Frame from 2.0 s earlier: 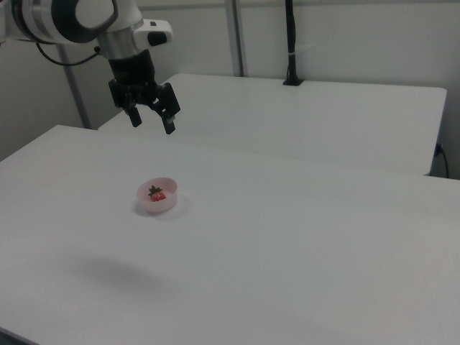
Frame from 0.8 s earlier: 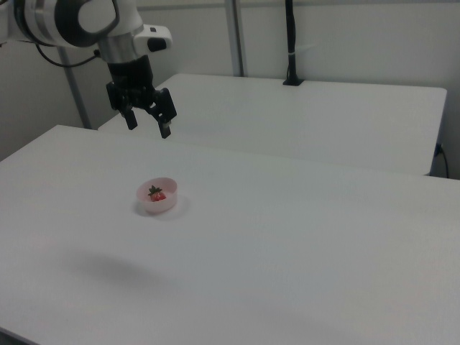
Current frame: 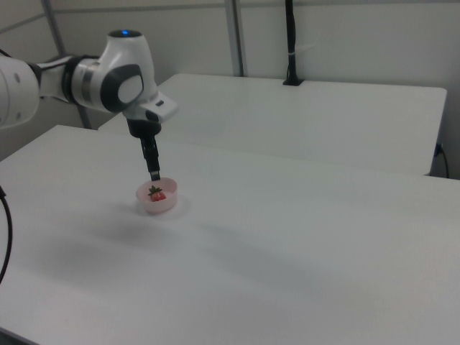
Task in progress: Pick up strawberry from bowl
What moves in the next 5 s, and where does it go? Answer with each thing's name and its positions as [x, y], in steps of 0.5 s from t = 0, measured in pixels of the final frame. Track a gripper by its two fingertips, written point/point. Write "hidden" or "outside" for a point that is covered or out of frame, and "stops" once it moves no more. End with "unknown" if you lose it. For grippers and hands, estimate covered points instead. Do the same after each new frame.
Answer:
red strawberry: [157, 196] [157, 196] [157, 196] [153, 194] [148, 192] [143, 190] [143, 189] [145, 189] [149, 188] [153, 187] [156, 187]
pink bowl: [157, 195] [157, 195] [155, 187] [152, 188] [150, 189] [148, 190] [148, 189] [151, 188] [155, 187] stops
gripper: [157, 179]/[152, 160] [152, 197]/[159, 177] [158, 204]/[164, 186] [156, 202]/[161, 183] [160, 191]/[158, 170] [164, 189]/[146, 181] [164, 177]/[137, 181] [159, 184]/[132, 191] [168, 182]/[141, 188] stops

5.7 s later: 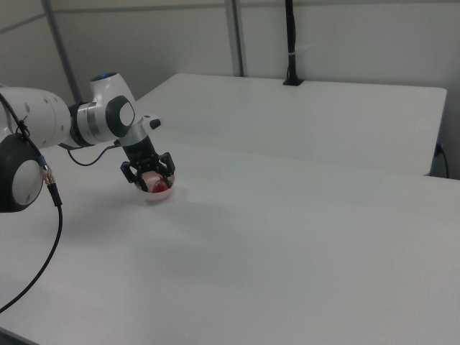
red strawberry: [160, 186] [161, 184] [162, 182] [162, 181] [160, 181] [157, 182] [157, 177] [158, 169] [160, 161] [199, 208] [237, 254]
gripper: [170, 187]/[148, 191] [164, 191]/[152, 193] [161, 191]/[154, 192] [163, 185]/[153, 186] [168, 177]/[148, 175] [167, 185]/[151, 182] [165, 185]/[155, 184] [165, 163]/[155, 162] [172, 164]/[161, 163] [221, 210]/[208, 209] [249, 255]/[234, 253]

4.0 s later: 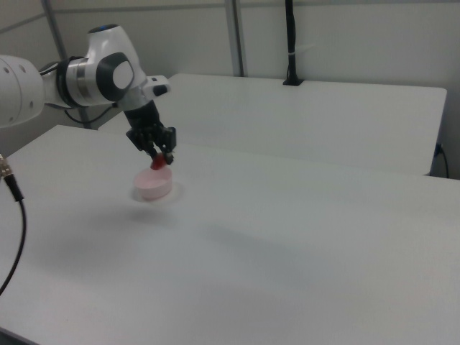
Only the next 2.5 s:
red strawberry: [160, 160] [198, 207] [236, 254] [237, 259] [238, 264] [239, 268]
gripper: [171, 163]/[160, 163] [220, 209]/[206, 207] [249, 254]/[234, 252] [257, 258]/[227, 252] [247, 216]/[216, 209] [189, 152]/[162, 143]

